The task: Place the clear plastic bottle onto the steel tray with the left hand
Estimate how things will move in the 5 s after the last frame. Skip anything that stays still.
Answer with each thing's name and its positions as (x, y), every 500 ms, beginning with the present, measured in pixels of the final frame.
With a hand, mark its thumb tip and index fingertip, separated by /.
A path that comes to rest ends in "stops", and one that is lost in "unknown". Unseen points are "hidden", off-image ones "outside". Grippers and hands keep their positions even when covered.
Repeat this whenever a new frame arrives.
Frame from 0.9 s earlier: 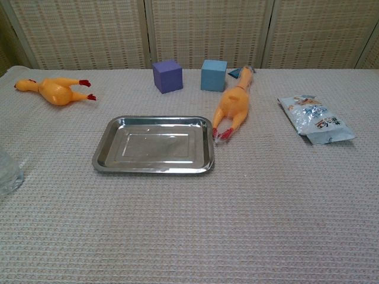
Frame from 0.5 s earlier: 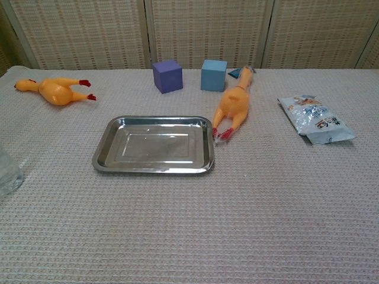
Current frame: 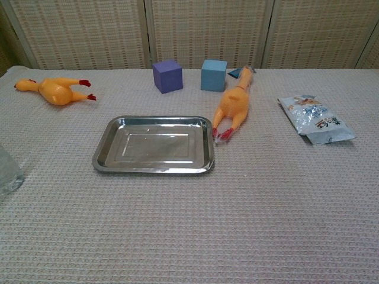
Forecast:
clear plastic bottle: (8, 172) (9, 163) (9, 163) (9, 155) (27, 108) (52, 94) (21, 90) (31, 85) (35, 83) (45, 83) (93, 93)
left robot hand: outside outside (0, 166)/(6, 127) (2, 162)/(7, 133) (29, 126)/(37, 98) (61, 118)/(67, 87) (25, 103)/(28, 74) (39, 108)/(44, 76) (45, 108)/(50, 77) (55, 109)/(61, 80) (102, 119)/(108, 90)

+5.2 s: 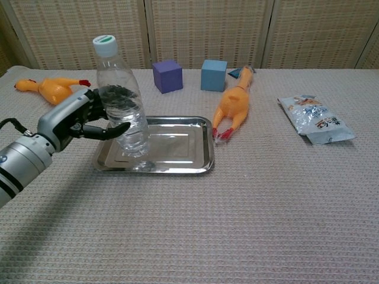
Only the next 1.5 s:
clear plastic bottle: (122, 99) (137, 109) stops
left robot hand: (129, 125)/(135, 95) (142, 133)/(146, 103) (141, 134)/(140, 91) (110, 134)/(114, 87)

